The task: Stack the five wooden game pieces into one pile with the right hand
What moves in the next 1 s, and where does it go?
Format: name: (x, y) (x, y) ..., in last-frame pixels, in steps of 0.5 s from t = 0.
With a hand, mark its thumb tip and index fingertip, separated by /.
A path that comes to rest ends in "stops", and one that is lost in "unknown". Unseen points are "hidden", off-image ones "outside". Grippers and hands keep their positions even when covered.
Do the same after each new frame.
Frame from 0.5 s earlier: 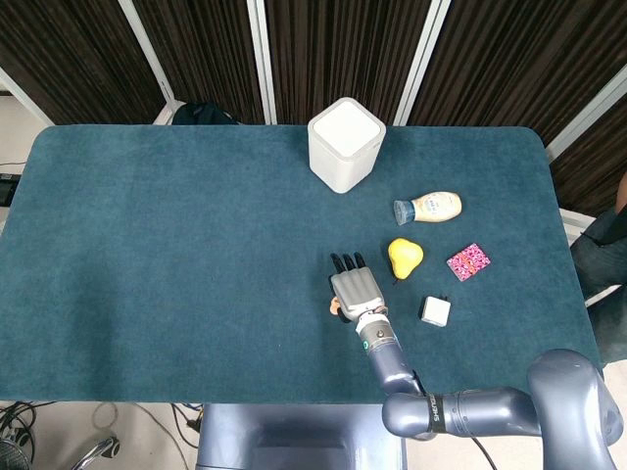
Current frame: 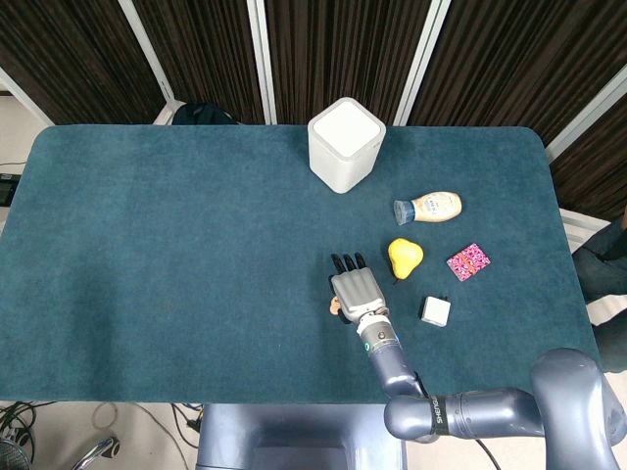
right robot hand: (340, 309)/(334, 290) (356, 297)/(343, 254) (487, 326)/(489, 275)

